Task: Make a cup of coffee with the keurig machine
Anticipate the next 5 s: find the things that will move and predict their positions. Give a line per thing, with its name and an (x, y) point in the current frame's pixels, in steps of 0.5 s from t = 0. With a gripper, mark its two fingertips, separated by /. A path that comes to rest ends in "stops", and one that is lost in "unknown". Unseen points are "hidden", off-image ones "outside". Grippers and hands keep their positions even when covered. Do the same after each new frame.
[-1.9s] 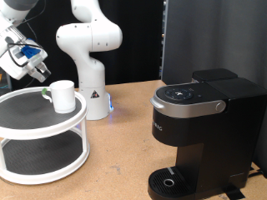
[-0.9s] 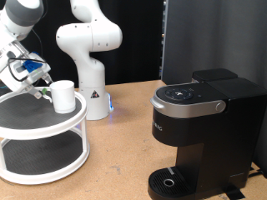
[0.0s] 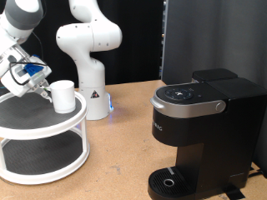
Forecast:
white mug: (62, 97) (63, 89) (65, 82) (70, 76) (87, 82) (102, 90) (107, 97) (111, 104) (112, 114) (115, 126) (119, 139)
robot gripper: (46, 95)/(49, 91) (47, 88)/(50, 83) (50, 81)/(52, 76) (54, 75)/(57, 70) (71, 81)/(74, 76) (86, 88)/(88, 84) (91, 94)/(94, 90) (93, 100)/(97, 96) (95, 110)/(98, 105) (98, 121)/(102, 116) (103, 134)/(107, 130)

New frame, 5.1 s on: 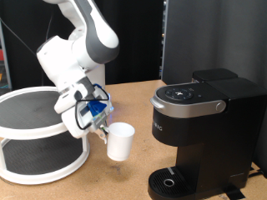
white mug: (119, 141) (126, 147) (137, 149) (151, 150) (160, 155) (163, 163) (166, 167) (168, 172) stops
robot gripper: (104, 137)/(107, 132) (111, 142)/(114, 138) (121, 145)/(124, 140) (136, 146)/(139, 141) (144, 150)/(147, 145) (147, 157)/(150, 152) (147, 161)/(152, 153) (146, 165)/(153, 151) (136, 157)/(145, 140) (124, 145)/(132, 128) (124, 135)/(133, 120)

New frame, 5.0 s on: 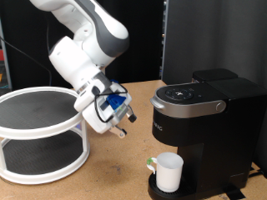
robot gripper: (124, 135)/(133, 120) (124, 107)/(135, 94) (123, 80)/(136, 70) (121, 60)/(133, 51) (130, 54)/(134, 47) (143, 51)/(135, 47) (155, 43)/(139, 41) (172, 37)/(154, 35) (190, 44)/(171, 40) (198, 58)/(177, 51) (198, 73)/(179, 66)

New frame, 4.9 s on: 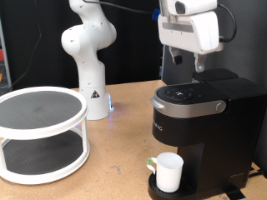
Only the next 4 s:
robot gripper: (199, 71)/(178, 62) (193, 82)/(180, 77) (188, 90)/(183, 88) (185, 93)/(180, 92) (182, 93)/(178, 91) (180, 95)/(176, 93) (180, 96)/(176, 93) stops

